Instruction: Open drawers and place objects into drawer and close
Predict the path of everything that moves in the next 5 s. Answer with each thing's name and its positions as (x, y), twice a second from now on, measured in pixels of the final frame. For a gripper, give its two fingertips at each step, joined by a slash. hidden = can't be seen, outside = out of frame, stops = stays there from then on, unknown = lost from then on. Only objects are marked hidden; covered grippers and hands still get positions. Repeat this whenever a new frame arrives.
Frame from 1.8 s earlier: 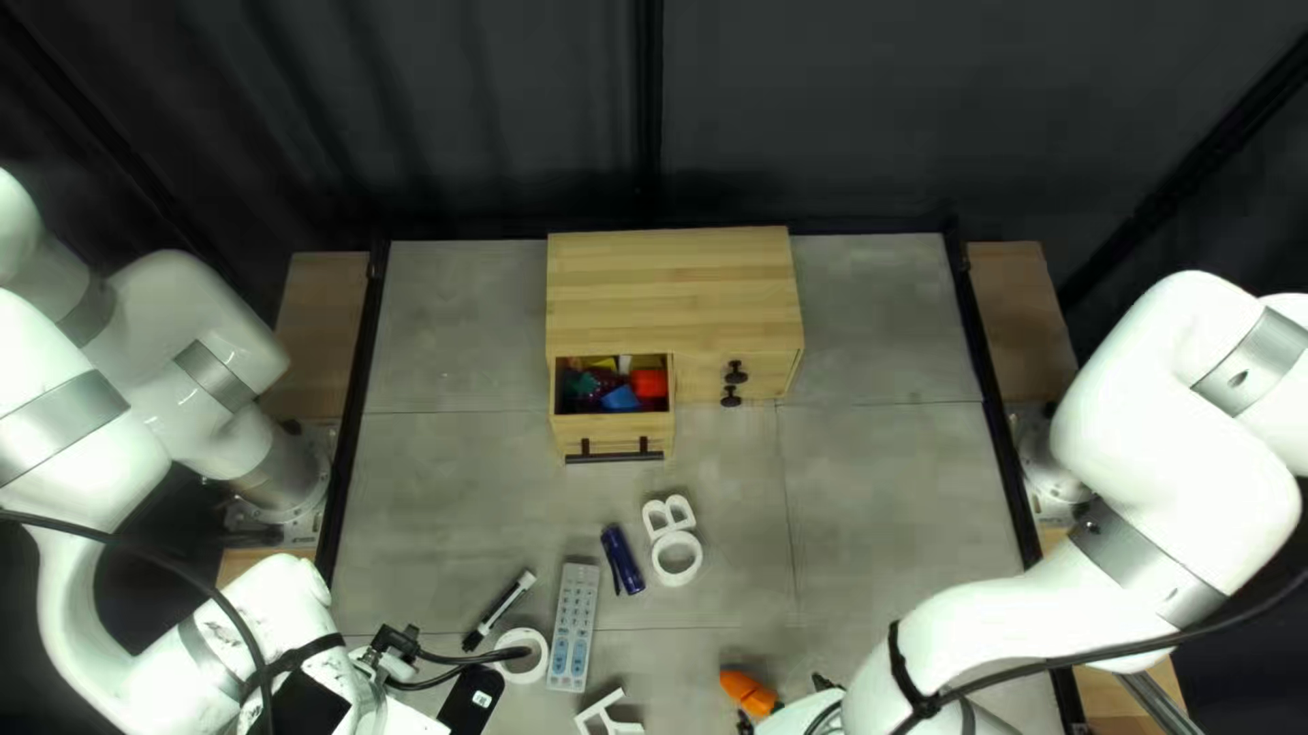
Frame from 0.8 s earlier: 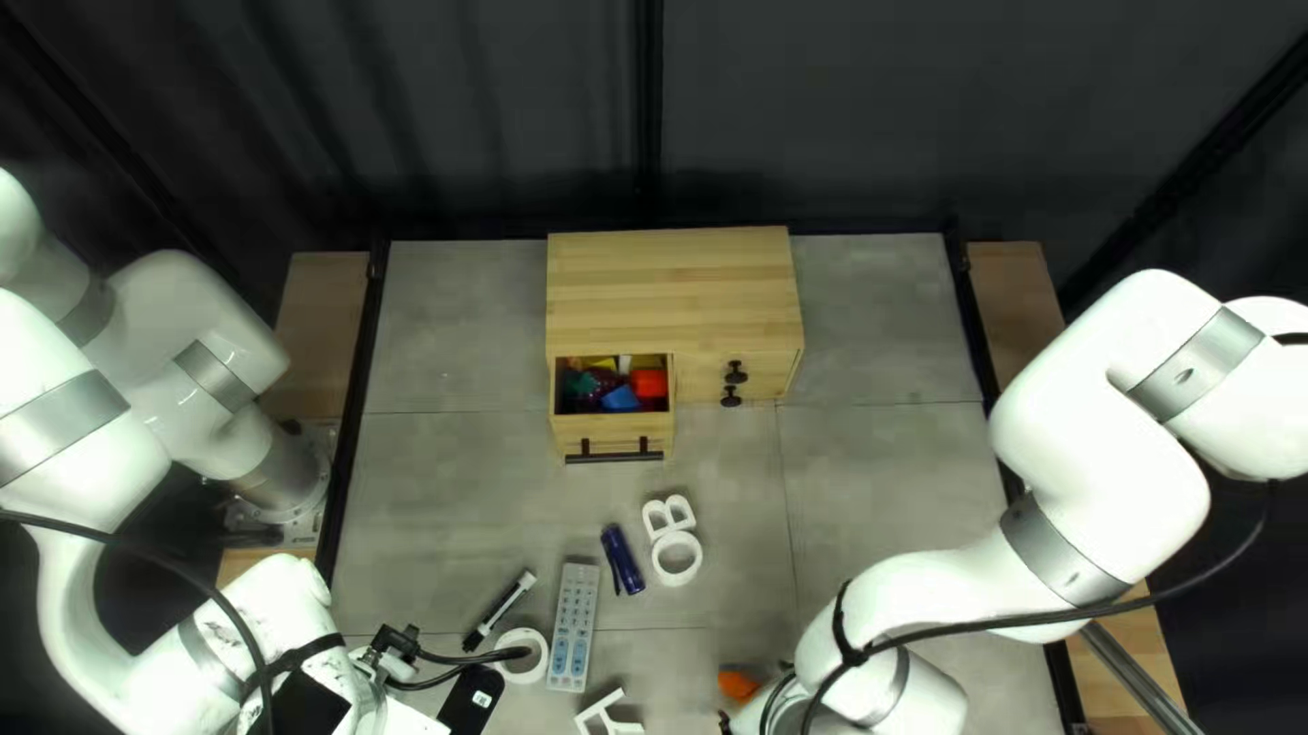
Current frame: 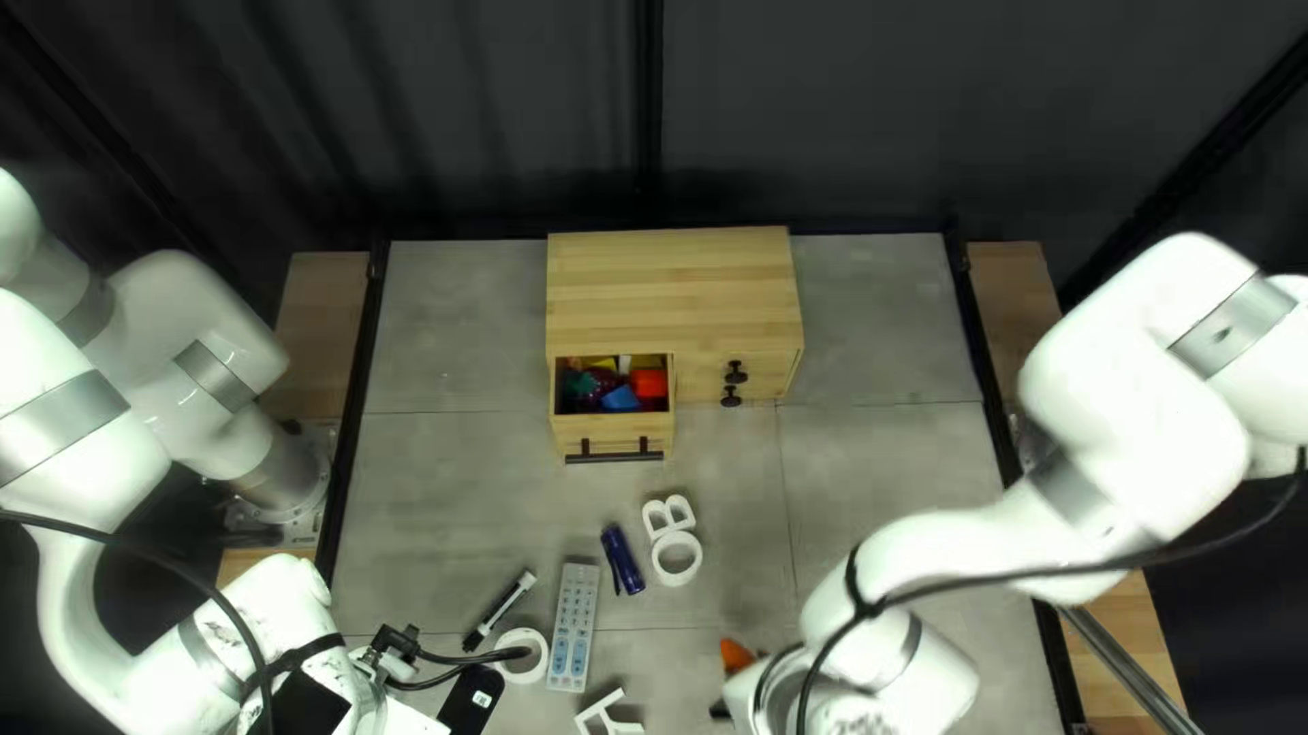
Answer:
orange toy carrot: (746, 666) hidden hidden hidden hidden (652, 388) stops
right gripper: (730, 688)/(764, 657) (702, 599)/(723, 561) (675, 509)/(681, 464) (647, 420)/(639, 367) (670, 411)/(651, 334) (719, 389)/(695, 309) (721, 364)/(746, 330) (707, 388)/(792, 402) (741, 490)/(831, 485) (804, 558)/(893, 556) (869, 623)/(958, 626)

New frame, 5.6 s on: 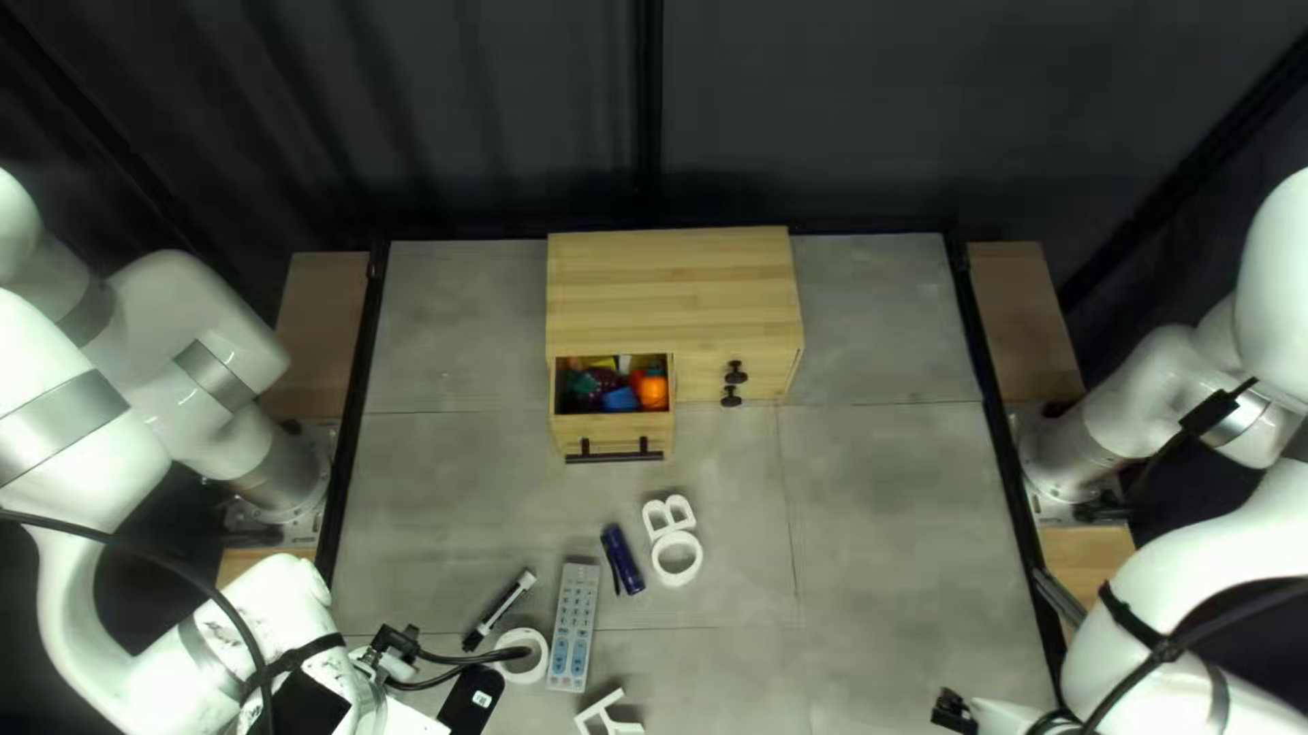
left gripper: (413, 629)/(343, 694) (413, 629)/(343, 694) (413, 629)/(343, 694) (418, 625)/(348, 690) (429, 616)/(360, 681) (467, 585)/(399, 650) (499, 567)/(431, 630) (543, 561)/(465, 604) (552, 557)/(464, 575) (540, 547)/(450, 553) (551, 530)/(462, 526)

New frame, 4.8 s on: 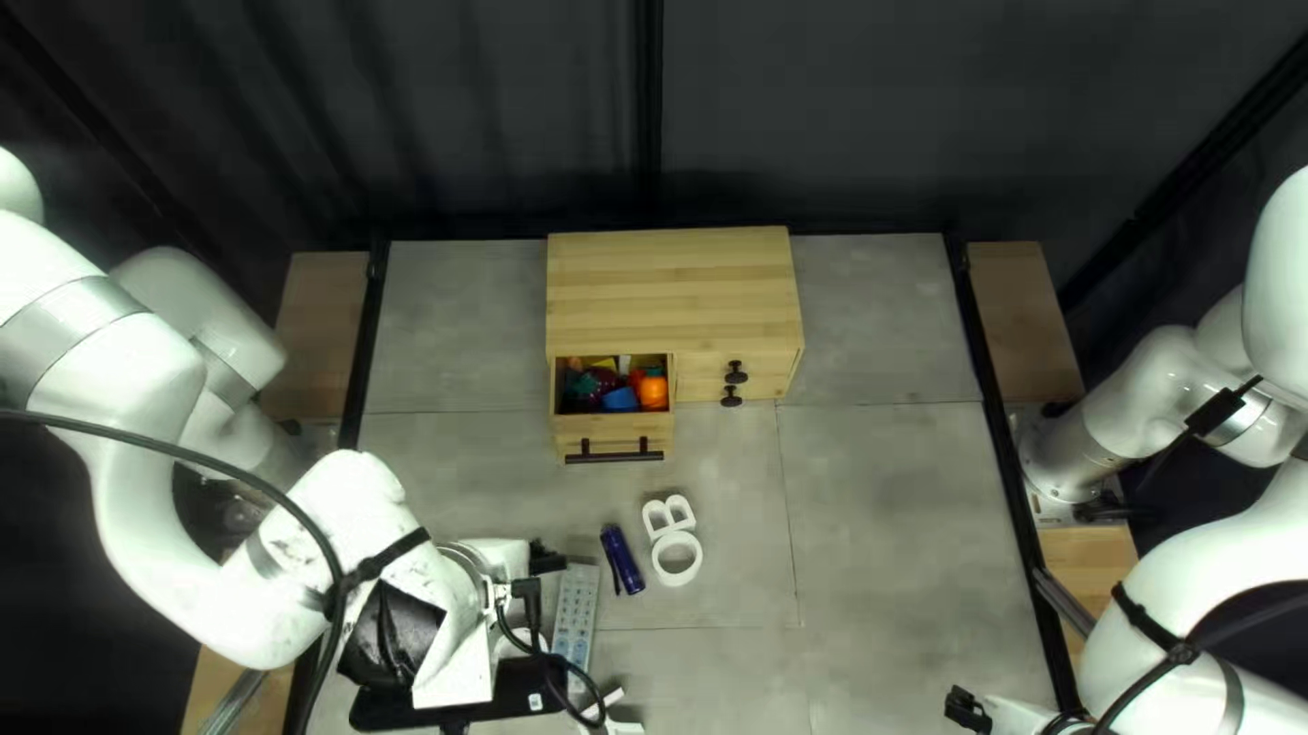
left gripper: (537, 541)/(448, 543) (572, 514)/(484, 502) (608, 505)/(526, 499) (630, 486)/(550, 480) (639, 470)/(560, 465) (645, 456)/(567, 453) (646, 449)/(569, 447) (647, 442)/(570, 440) (649, 431)/(572, 429) (650, 422)/(572, 420) (649, 415)/(571, 413)

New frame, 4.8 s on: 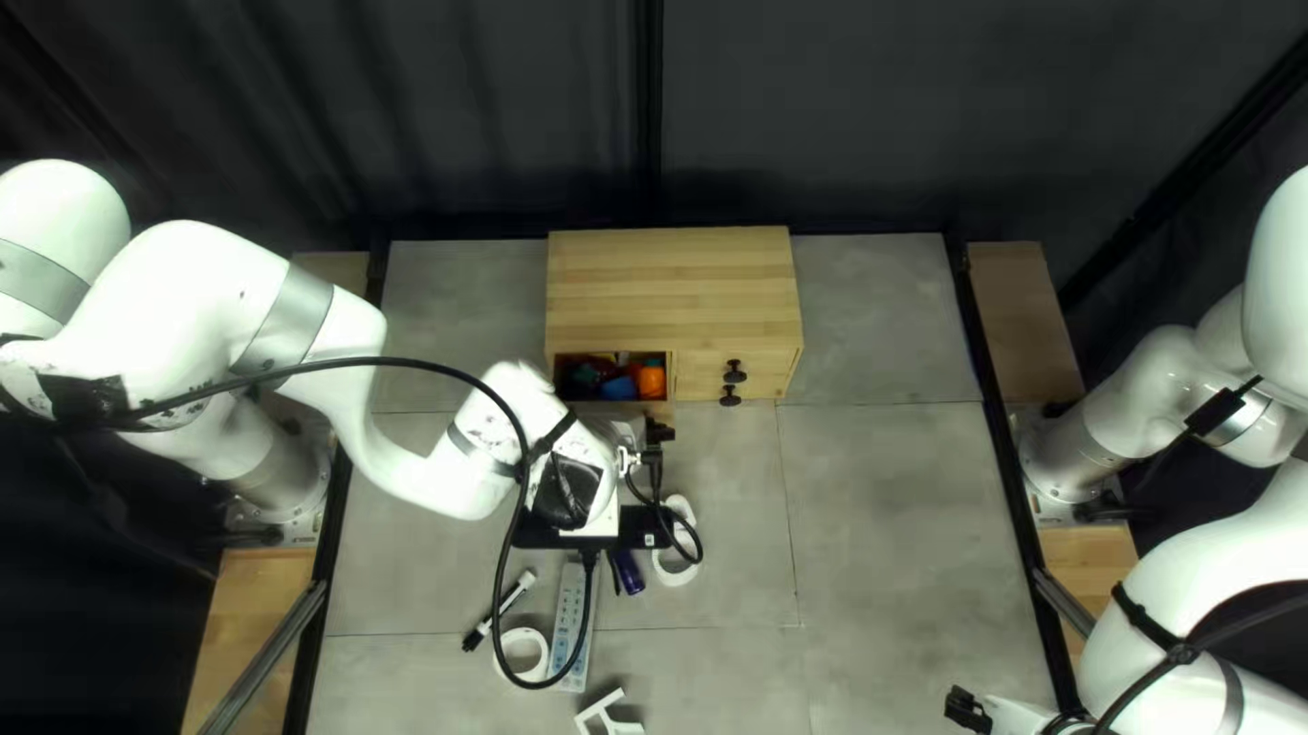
wooden drawer with black bar handle: (611, 396) (611, 394) (611, 389) (611, 384) (610, 374) (609, 366) stops
left gripper: (648, 417)/(570, 414) (650, 412)/(572, 410) (650, 405)/(572, 403) (650, 398)/(572, 396) (652, 384)/(575, 382) (655, 371)/(578, 369) (657, 362)/(580, 360) (659, 365)/(581, 363) (636, 396)/(556, 394) (601, 411)/(518, 408) (575, 415)/(491, 426)

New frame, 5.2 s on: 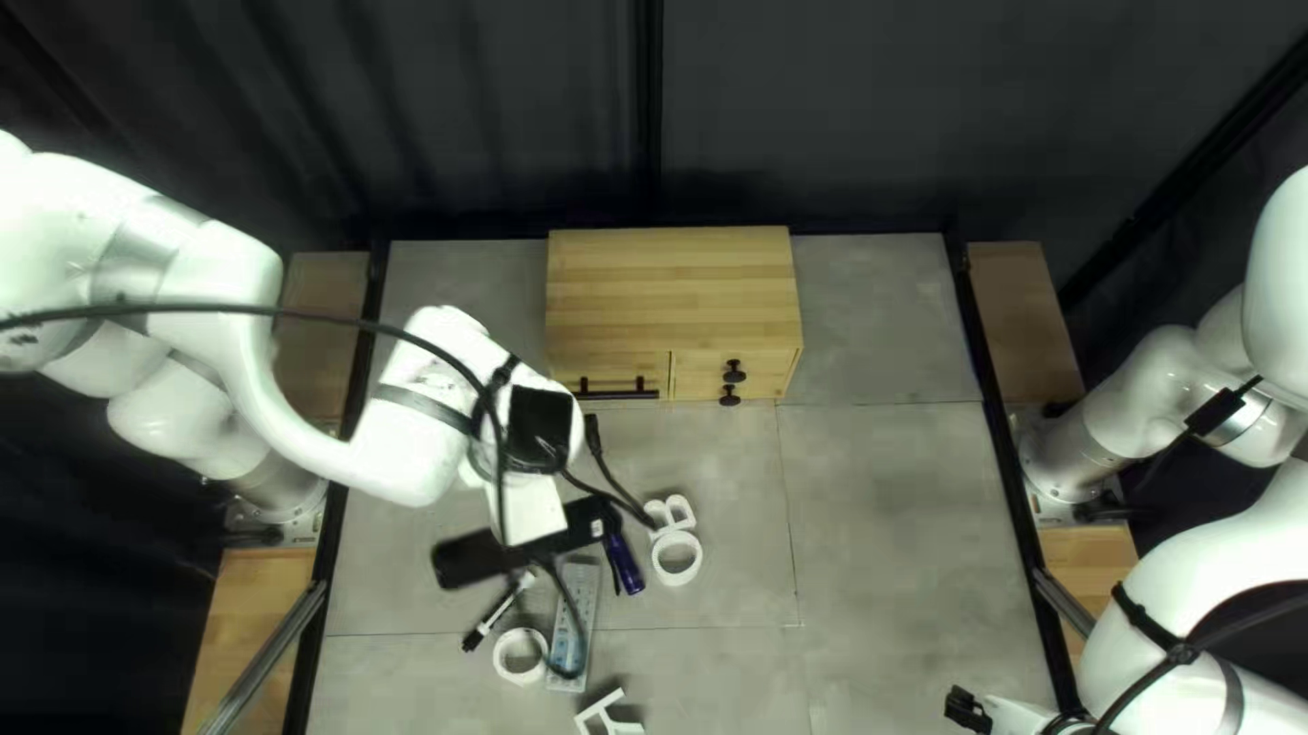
left gripper: (566, 414)/(482, 435) (551, 430)/(471, 462) (466, 565)/(387, 619) (437, 642)/(359, 700) (404, 659)/(324, 710) (372, 676)/(290, 719) stops
right gripper: (954, 690)/(1042, 706) (954, 690)/(1042, 706) (954, 690)/(1042, 706) (961, 686)/(1049, 702) (977, 675)/(1064, 692) (991, 666)/(1079, 682) (991, 666)/(1079, 682) (975, 724)/(1065, 734) (867, 705)/(959, 707) (803, 643)/(889, 637) (774, 588)/(856, 580)

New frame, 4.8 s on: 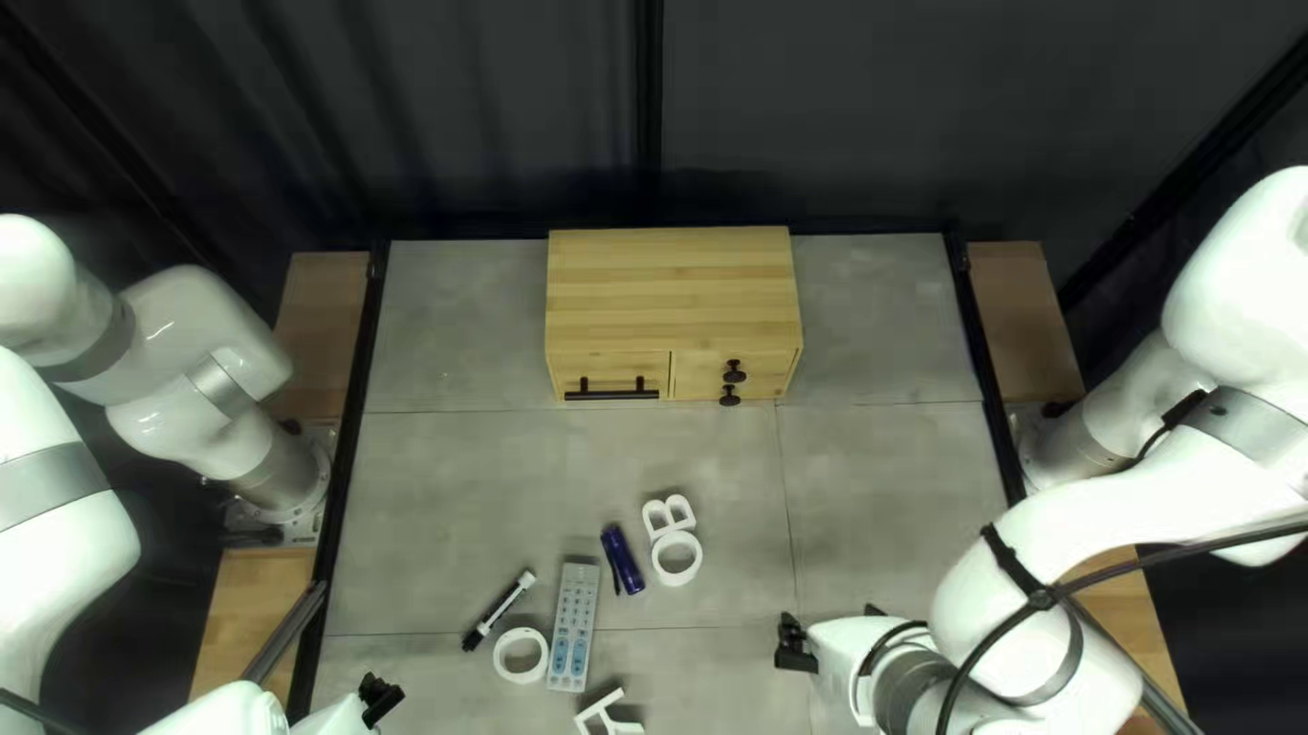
right gripper: (785, 612)/(869, 604) (757, 551)/(838, 543) (729, 490)/(807, 482) (707, 437)/(782, 429) (706, 418)/(778, 411) (705, 398)/(773, 394) (705, 383)/(771, 381) (704, 386)/(769, 384) (700, 408)/(768, 406) (703, 422)/(773, 421) (693, 422)/(764, 419)

